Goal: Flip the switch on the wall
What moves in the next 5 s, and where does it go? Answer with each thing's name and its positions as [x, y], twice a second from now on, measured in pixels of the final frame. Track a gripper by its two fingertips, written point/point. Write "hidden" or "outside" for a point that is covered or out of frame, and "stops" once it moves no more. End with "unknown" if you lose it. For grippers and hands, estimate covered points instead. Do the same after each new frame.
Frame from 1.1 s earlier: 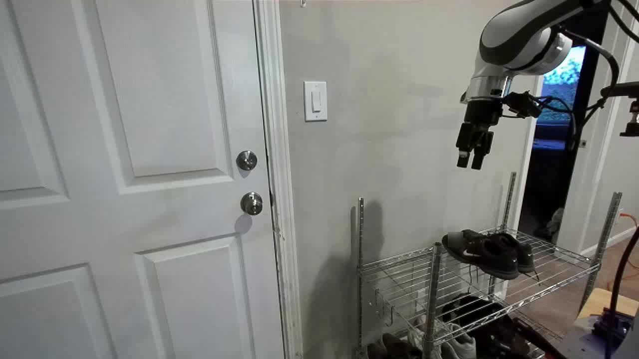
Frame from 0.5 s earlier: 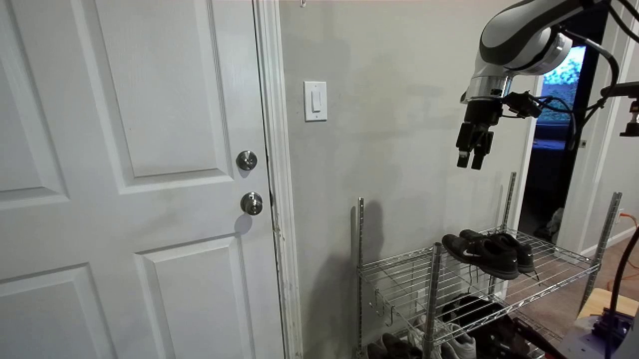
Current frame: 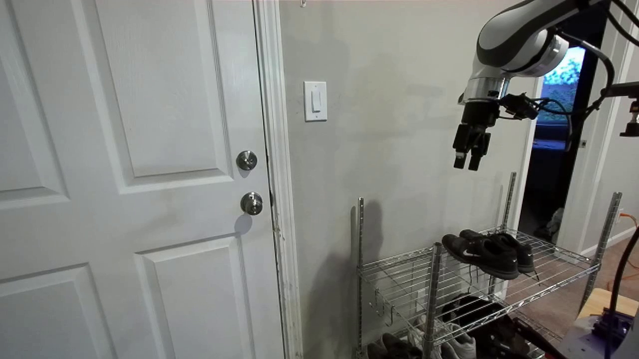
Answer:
gripper: [473, 170]/[459, 169] [452, 174]/[438, 173] [418, 177]/[413, 178] [391, 173]/[391, 173] [371, 151]/[370, 152] [356, 136]/[356, 137] [351, 135]/[351, 135] [349, 133]/[349, 133] [344, 114]/[343, 114] [327, 112]/[327, 112] [321, 109]/[321, 109]

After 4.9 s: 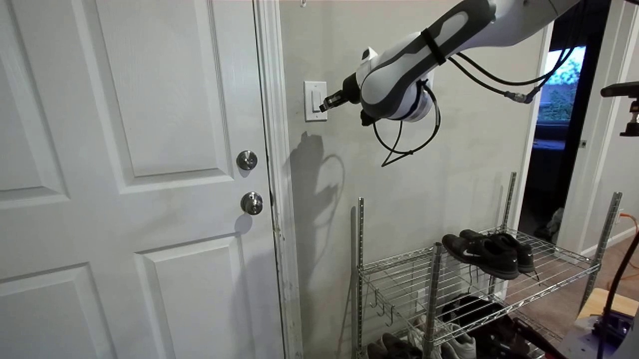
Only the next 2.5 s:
gripper: [322, 109]/[321, 109] [318, 101]/[317, 101] [316, 110]/[316, 110] [316, 109]/[315, 109] [316, 109]/[316, 109] [313, 76]/[313, 76]

